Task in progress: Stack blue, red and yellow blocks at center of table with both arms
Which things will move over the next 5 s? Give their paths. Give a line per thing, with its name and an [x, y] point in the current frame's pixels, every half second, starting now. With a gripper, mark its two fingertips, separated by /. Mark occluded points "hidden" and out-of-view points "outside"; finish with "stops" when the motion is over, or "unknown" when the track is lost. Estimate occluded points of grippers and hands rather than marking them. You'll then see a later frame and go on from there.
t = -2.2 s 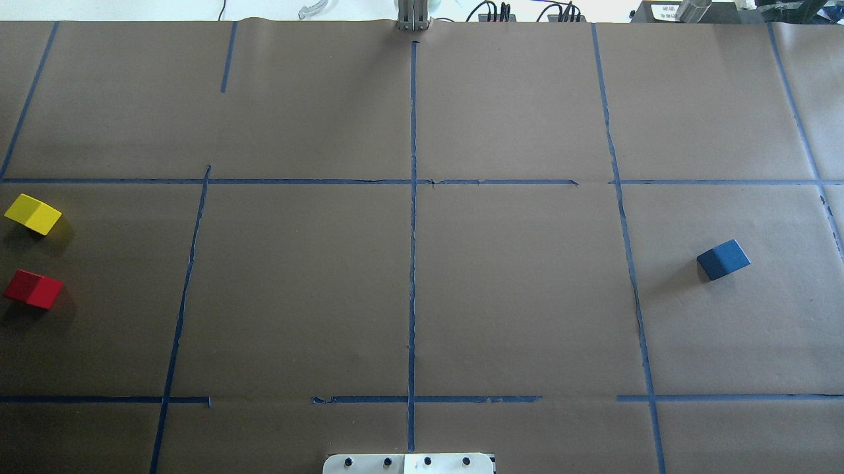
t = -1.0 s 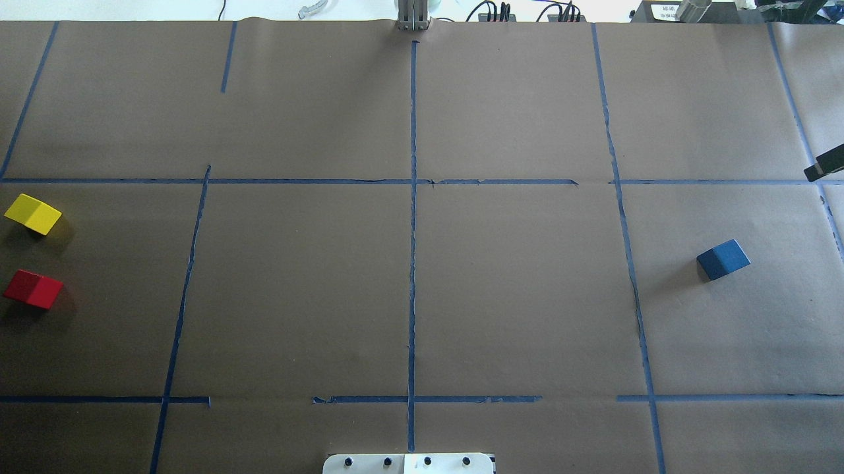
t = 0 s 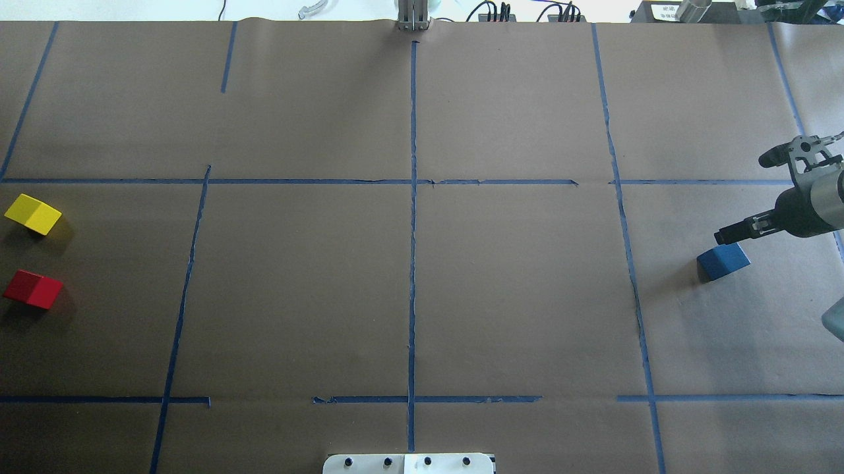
blue block: [723, 259] [723, 259] [723, 259] [716, 251] [650, 229] [534, 214] [479, 229] [423, 244] [405, 250] stops
robot's right gripper: [718, 241]/[761, 230] [711, 262]/[752, 249] [710, 267]/[743, 256] [703, 259]/[727, 251] [623, 219]/[648, 215] [498, 209]/[527, 208] [416, 231]/[445, 232] [392, 240]/[421, 241] [387, 245]/[425, 245] [388, 210]/[438, 211] [474, 139]/[525, 138]

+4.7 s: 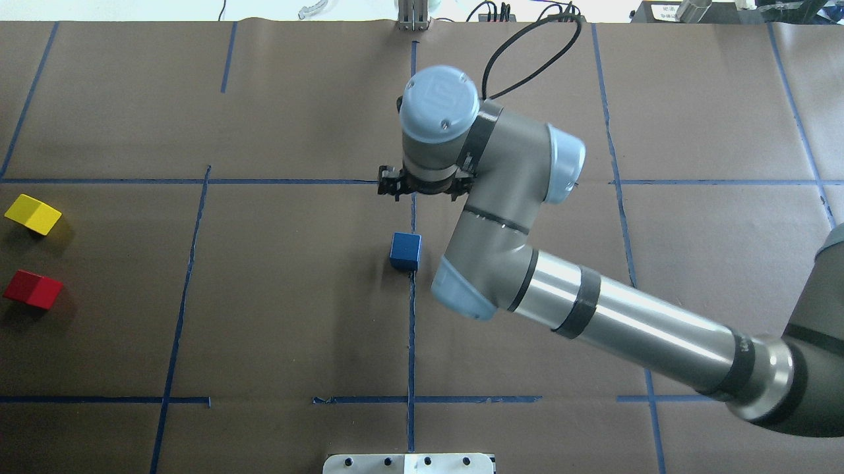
robot's left gripper: outside outside outside outside outside outside outside outside outside/[19, 246] outside/[43, 273] [4, 279]/[48, 291]
robot's right gripper: [403, 187]/[454, 188] [529, 124]/[581, 119] [724, 113]/[770, 98] outside outside outside outside outside stops

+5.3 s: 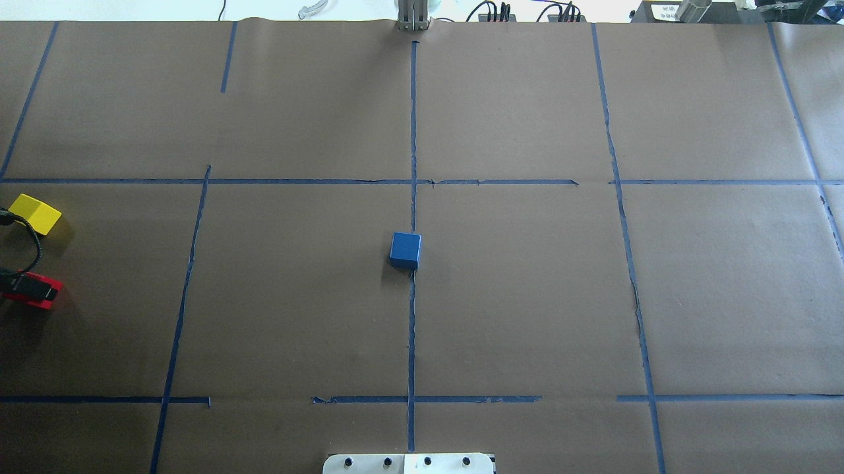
red block: [33, 290] [40, 284] [97, 247] [204, 216] [321, 220] [363, 230] [405, 240] stops
robot's left gripper: [9, 284]/[51, 296] [32, 282]/[58, 289] [90, 245]/[116, 247] [199, 206]/[227, 207] [334, 228]/[365, 228] [390, 237]/[421, 237] [391, 242]/[421, 242] [391, 245]/[421, 245] [391, 248]/[422, 248] [384, 232]/[435, 232] [320, 195]/[373, 198]

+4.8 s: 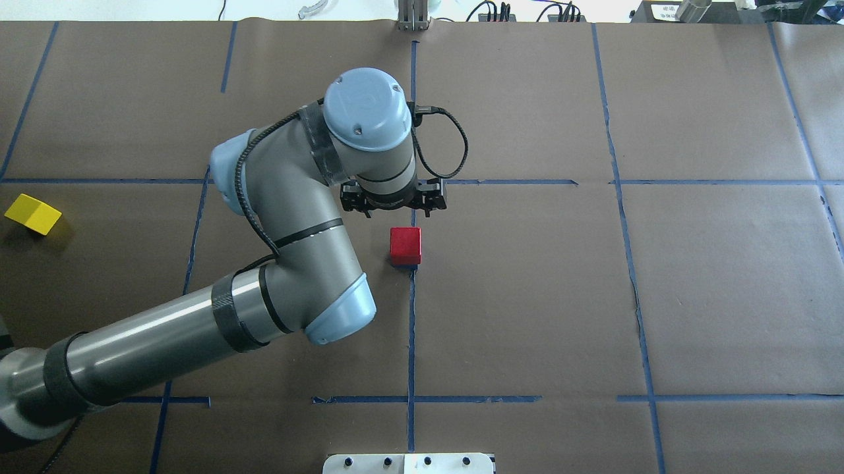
yellow block: [33, 215] [33, 215] [33, 215] [33, 215] [33, 215] [33, 215] [33, 215] [40, 212] [69, 193] [138, 171] [241, 191]
robot's left gripper: [358, 207]/[411, 207] [212, 170]/[263, 181] [14, 159]/[61, 178] outside outside/[16, 214] [3, 197]/[42, 212] [10, 209]/[48, 224] [29, 217]/[62, 231] [59, 198]/[81, 206] [139, 165]/[163, 168] [243, 169]/[272, 168]

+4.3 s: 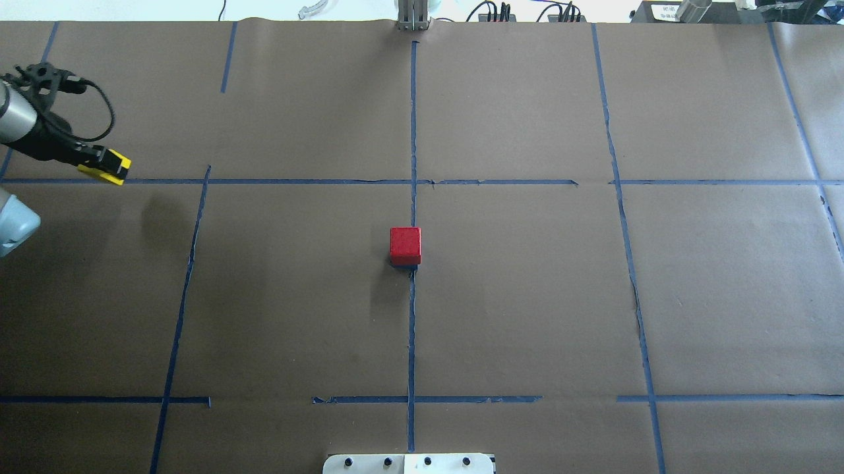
yellow block: [104, 165] [207, 184] [310, 204] [385, 219] [400, 223] [404, 223] [404, 225] [407, 233] stops
robot's left gripper: [103, 172]/[127, 177] [208, 162]/[235, 163] [314, 198]/[346, 197] [374, 227]/[407, 227] [387, 229]/[418, 229] [389, 231]/[421, 231] [388, 233]/[419, 233] [393, 240]/[424, 240] [393, 243]/[424, 243] [388, 243]/[419, 243] [383, 239]/[431, 239]

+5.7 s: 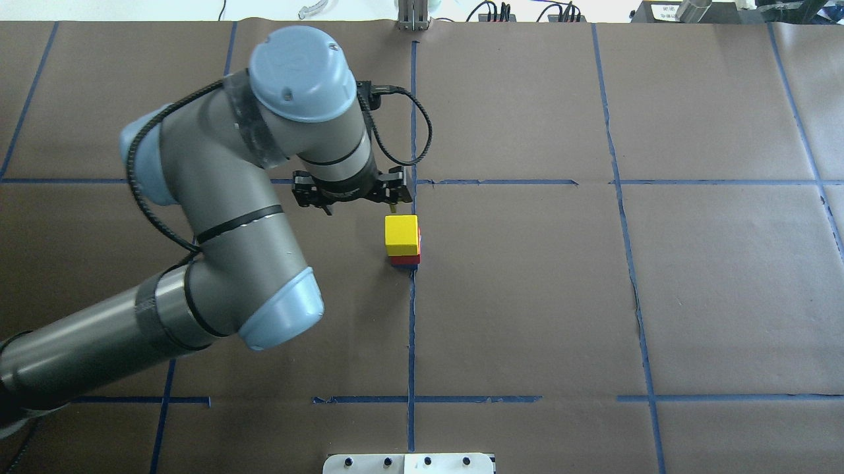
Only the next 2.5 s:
robot's left gripper: [328, 207]/[386, 206] [162, 164]/[218, 176] outside outside outside outside

